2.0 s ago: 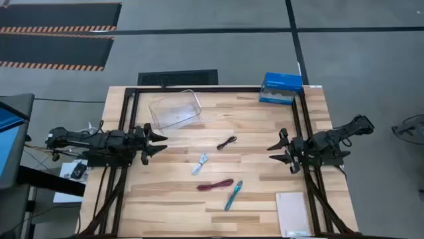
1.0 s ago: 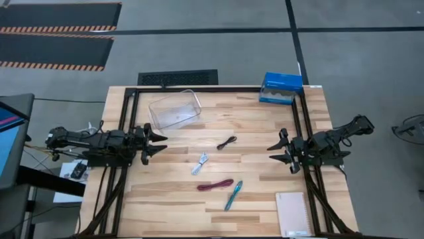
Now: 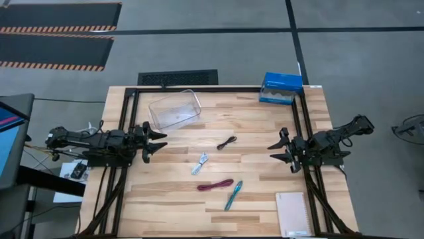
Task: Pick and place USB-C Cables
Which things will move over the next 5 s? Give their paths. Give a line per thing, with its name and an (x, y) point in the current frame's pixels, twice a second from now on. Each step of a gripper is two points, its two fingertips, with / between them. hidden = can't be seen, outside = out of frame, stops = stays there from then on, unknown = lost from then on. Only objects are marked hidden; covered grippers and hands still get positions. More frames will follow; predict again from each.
robot's left gripper: (167, 136)/(168, 143) (167, 136)/(167, 142) (167, 136)/(167, 142) (167, 135)/(167, 140) (167, 137)/(166, 142) (163, 131)/(162, 137) (158, 122)/(156, 128) (177, 125)/(177, 134) (178, 127)/(179, 139) (158, 112)/(162, 121) (161, 106)/(167, 114)
robot's right gripper: (270, 156)/(268, 148) (273, 150)/(270, 145) (270, 145)/(268, 140) (263, 151)/(262, 147) (258, 157)/(257, 153) (247, 146)/(248, 138) (245, 126)/(248, 119) (246, 135)/(250, 127) (240, 147)/(242, 135) (233, 147)/(233, 136) (227, 146)/(226, 136)

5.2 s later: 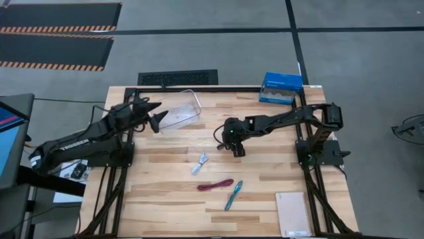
black coiled cable: (227, 143) (227, 143) (226, 142) (223, 139) (218, 134) (214, 116) (211, 103) (215, 103) (219, 105) (218, 109) (217, 110)
robot's left gripper: (162, 104)/(168, 111) (162, 103)/(168, 110) (165, 100)/(170, 109) (164, 96)/(169, 105) (166, 96)/(171, 105) (176, 94)/(179, 103) (192, 96)/(192, 107) (194, 98)/(194, 109) (207, 99)/(207, 110) (216, 103)/(215, 114) (219, 105)/(218, 115)
robot's right gripper: (228, 147)/(227, 137) (230, 146)/(229, 136) (233, 148)/(231, 138) (232, 141)/(232, 138) (225, 136)/(226, 135) (215, 111)/(215, 110) (209, 109)/(209, 108) (210, 111)/(210, 110) (219, 111)/(219, 110) (217, 115)/(217, 114) (216, 117)/(216, 116)

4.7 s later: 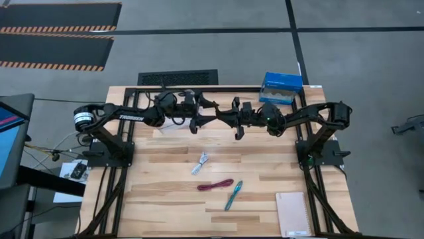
black coiled cable: (217, 110) (217, 110) (217, 110) (214, 109) (203, 106) (186, 99) (178, 98) (179, 98) (182, 107) (178, 110) (179, 112)
robot's left gripper: (219, 105)/(217, 116) (219, 107)/(219, 112) (219, 110)/(219, 110) (216, 107)/(216, 107) (202, 105)/(202, 105) (186, 98)/(186, 98) (177, 98)/(177, 98) (178, 100)/(178, 100) (180, 108)/(180, 108) (177, 111)/(177, 111) (177, 114)/(177, 114)
robot's right gripper: (217, 116)/(217, 115) (216, 117)/(216, 116) (216, 118)/(216, 115) (219, 118)/(219, 113) (236, 117)/(236, 110) (254, 119)/(253, 112) (256, 122)/(255, 116) stops

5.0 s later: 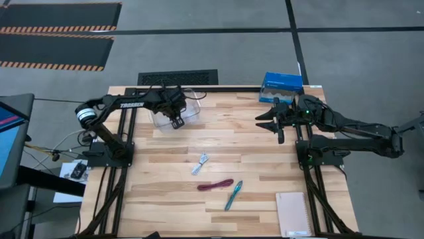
teal coiled cable: (233, 196) (233, 196) (233, 196) (233, 196) (233, 196) (233, 196) (233, 196) (233, 196) (232, 186) (231, 171) (230, 155)
robot's left gripper: (177, 114)/(177, 114) (177, 113)/(177, 114) (175, 111)/(177, 114) (174, 96)/(178, 103) (182, 109)/(184, 117) (189, 124)/(190, 133) (192, 127)/(193, 136) stops
robot's right gripper: (256, 124)/(255, 119) (256, 124)/(255, 119) (256, 124)/(255, 119) (256, 125)/(256, 120) (248, 153)/(247, 148) (246, 181)/(244, 175) (242, 195)/(236, 184) (241, 194)/(235, 185) (241, 190)/(239, 184) (240, 186)/(240, 186) (236, 167)/(236, 167)

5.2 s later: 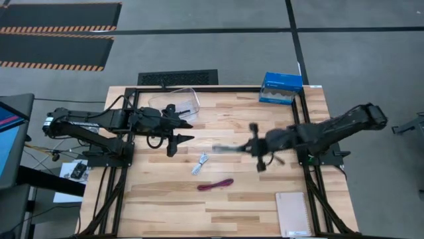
teal coiled cable: (229, 149) (237, 135) (245, 120) (233, 124) (215, 130) (213, 129) (212, 128) (213, 125) (195, 113) (177, 101) (177, 99)
robot's left gripper: (193, 127)/(194, 136) (201, 121)/(202, 131) (205, 126)/(204, 137) (216, 126)/(215, 134) (218, 127)/(217, 135) (218, 129)/(217, 134) (218, 131)/(218, 131) (218, 129)/(218, 129) (210, 120)/(210, 120) (185, 100)/(185, 100) (176, 94)/(176, 94)
robot's right gripper: (238, 150)/(237, 150) (253, 125)/(253, 124) (247, 123)/(247, 122) (229, 133)/(229, 132) (214, 140)/(214, 139) (214, 138)/(214, 137) (214, 137)/(214, 136) (216, 136)/(216, 128) (235, 133)/(235, 123) (244, 133)/(244, 124) (244, 135)/(244, 127)

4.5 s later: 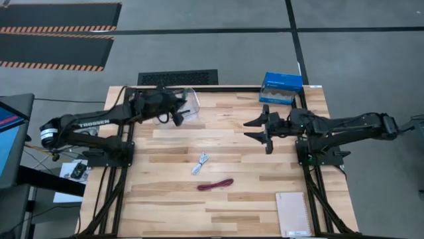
robot's left gripper: (185, 100)/(185, 100) (176, 94)/(176, 94) (174, 103)/(174, 103) (173, 106)/(173, 106) (172, 107)/(172, 107) (171, 108)/(171, 108) (172, 109)/(172, 109) (172, 109)/(173, 109) (172, 109)/(173, 109) (171, 105)/(174, 111) (173, 96)/(177, 103)

